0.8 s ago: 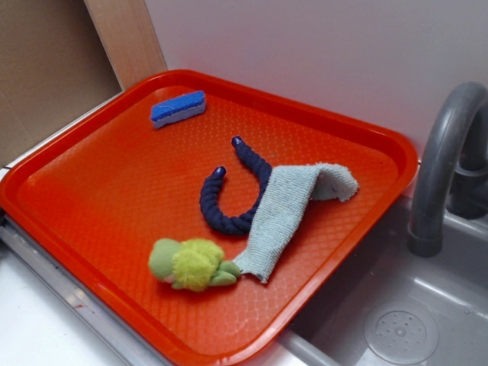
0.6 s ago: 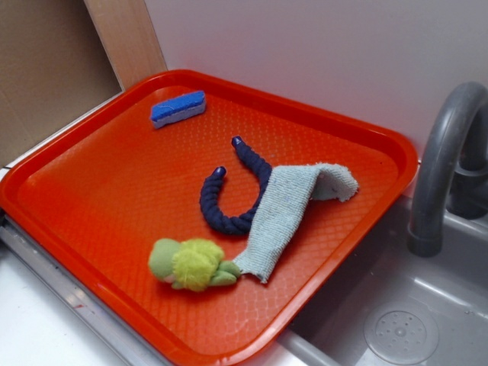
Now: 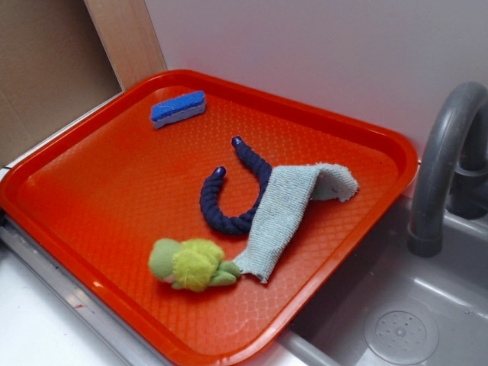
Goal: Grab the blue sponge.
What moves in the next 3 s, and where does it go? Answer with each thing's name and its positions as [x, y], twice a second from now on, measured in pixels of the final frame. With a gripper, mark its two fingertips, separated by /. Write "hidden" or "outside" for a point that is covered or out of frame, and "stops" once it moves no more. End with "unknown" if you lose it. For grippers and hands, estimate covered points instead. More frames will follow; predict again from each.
blue sponge: [178, 109] [178, 109] [178, 109] [178, 109] [164, 111] [136, 101] [67, 37]
black robot gripper: outside [60, 41]/[50, 24] [114, 83]/[104, 58] [169, 124]/[157, 92] [171, 132]/[160, 106] [149, 117]/[139, 99] [86, 50]/[75, 34]

